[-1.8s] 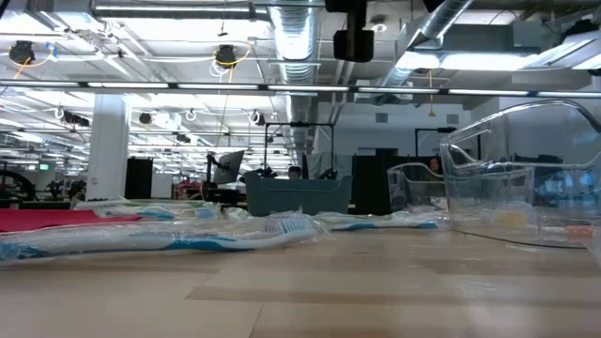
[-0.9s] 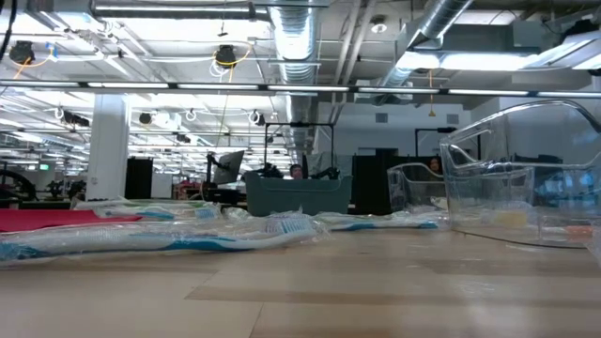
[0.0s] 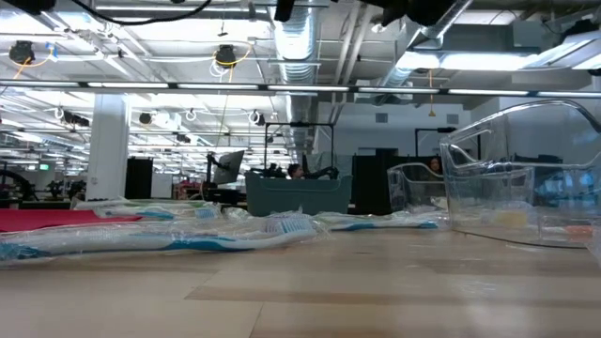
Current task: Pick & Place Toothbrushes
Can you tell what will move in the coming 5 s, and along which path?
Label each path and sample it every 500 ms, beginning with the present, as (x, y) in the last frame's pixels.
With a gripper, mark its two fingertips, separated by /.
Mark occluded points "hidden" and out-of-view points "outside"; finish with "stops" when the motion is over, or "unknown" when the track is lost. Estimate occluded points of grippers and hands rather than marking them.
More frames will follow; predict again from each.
wrapped green and white toothbrush: hidden hidden (233, 6) (225, 10) (201, 12) (151, 8) (108, 3) hidden hidden hidden hidden
robot's left gripper: outside outside outside outside outside (190, 4)/(191, 1) (126, 16)/(128, 12) outside outside outside outside
robot's right gripper: outside outside outside outside outside outside/(274, 18) (302, 70)/(311, 76) (291, 52)/(303, 59) (290, 51)/(302, 58) (287, 46)/(298, 54) (291, 53)/(302, 61)

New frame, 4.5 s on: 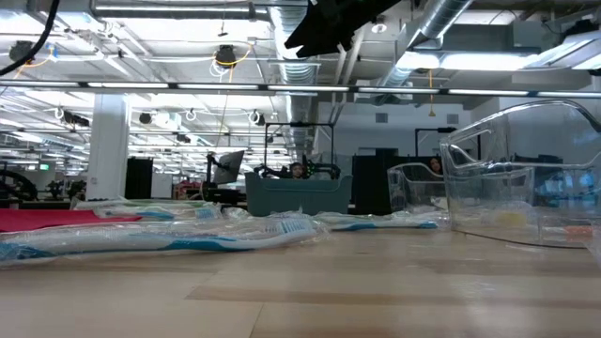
robot's left gripper: outside outside outside outside outside (94, 41)/(99, 24) (135, 77)/(142, 69) (196, 70)/(199, 61) (221, 67)/(221, 58) (253, 92)/(253, 86) (310, 122)/(313, 117)
robot's right gripper: (287, 46)/(298, 54) (291, 53)/(302, 61) (291, 54)/(302, 62) (291, 53)/(302, 62) (290, 52)/(301, 60) (329, 1)/(312, 27) outside outside outside outside outside

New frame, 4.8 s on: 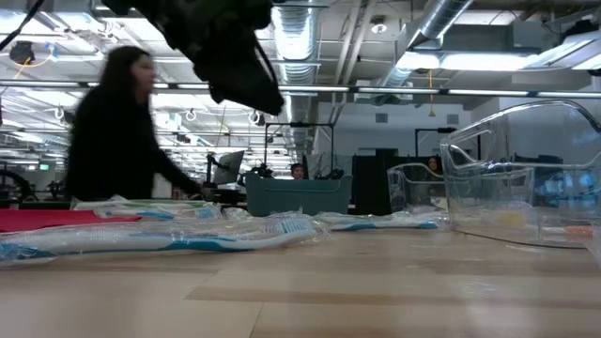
wrapped blue and white toothbrush: (376, 223) (376, 223) (376, 223) (376, 223) (376, 223) (376, 223) (371, 223) (331, 143) (289, 101) (275, 104) (302, 137)
wrapped green and white toothbrush: (362, 218) (362, 218) (362, 218) (362, 218) (362, 218) (362, 219) (358, 219) (325, 179) (308, 194) (308, 218) (308, 218)
robot's left gripper: (282, 111)/(283, 106) (340, 140)/(345, 137) (370, 145)/(375, 144) (395, 198)/(399, 202) (387, 199)/(391, 204) (375, 224)/(379, 230) (367, 233)/(368, 233) (334, 158)/(334, 158) (299, 70)/(299, 70) (288, 100)/(289, 100) (315, 131)/(316, 131)
robot's right gripper: outside outside outside outside outside outside outside outside outside outside (363, 35)/(362, 38)

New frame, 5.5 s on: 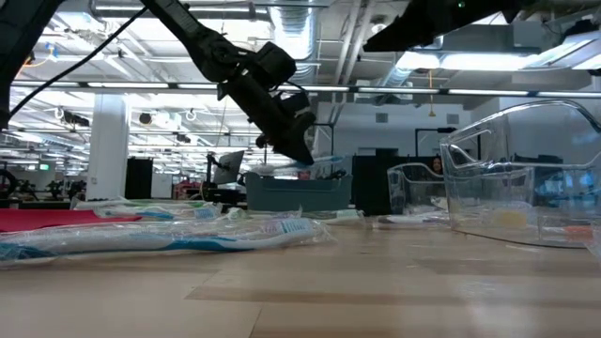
robot's left gripper: (311, 160)/(311, 160) (308, 162)/(308, 162) (306, 186)/(307, 186) (304, 187)/(306, 187) (304, 180)/(311, 181) (310, 130)/(316, 129) (289, 129)/(294, 128) (272, 131)/(277, 128) (274, 129)/(281, 117) (283, 116)/(288, 102) (286, 98)/(288, 81)
robot's right gripper: (367, 44)/(364, 49) (367, 43)/(364, 49) (366, 47)/(363, 52) (363, 58)/(362, 62) (363, 59)/(362, 62) (363, 58)/(362, 62) (363, 53)/(360, 57) (358, 43)/(357, 48) (356, 37)/(356, 42) (356, 38)/(357, 45) (354, 17)/(353, 31)

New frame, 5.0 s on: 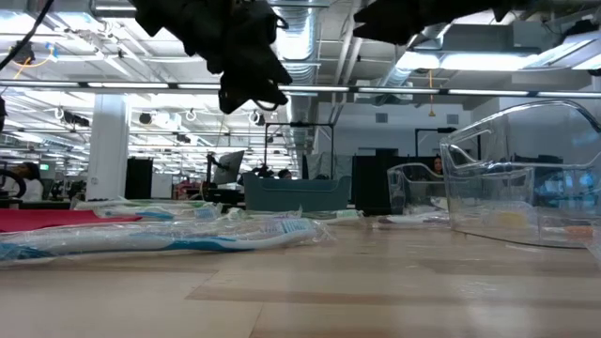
robot's left gripper: (286, 98)/(288, 81) (305, 65)/(306, 47) (307, 63)/(305, 47) (304, 60)/(302, 42) (294, 30)/(288, 5) (282, 4)/outside (286, 2)/outside (286, 2)/outside (285, 2)/outside (279, 16)/outside (256, 42)/(243, 15)
robot's right gripper: (354, 17)/(353, 31) outside/(358, 20) outside/(415, 17) outside outside outside outside outside outside outside outside

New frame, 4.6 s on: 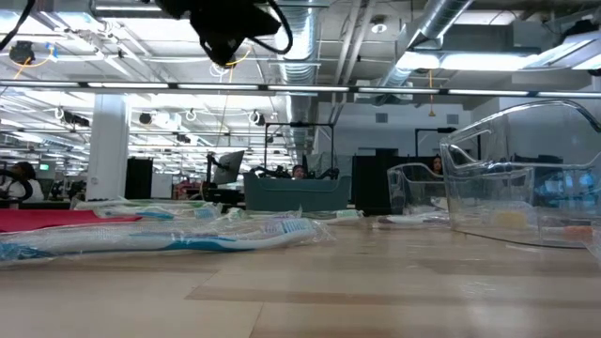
robot's left gripper: (276, 26)/outside (253, 32)/(237, 2) outside outside outside stops

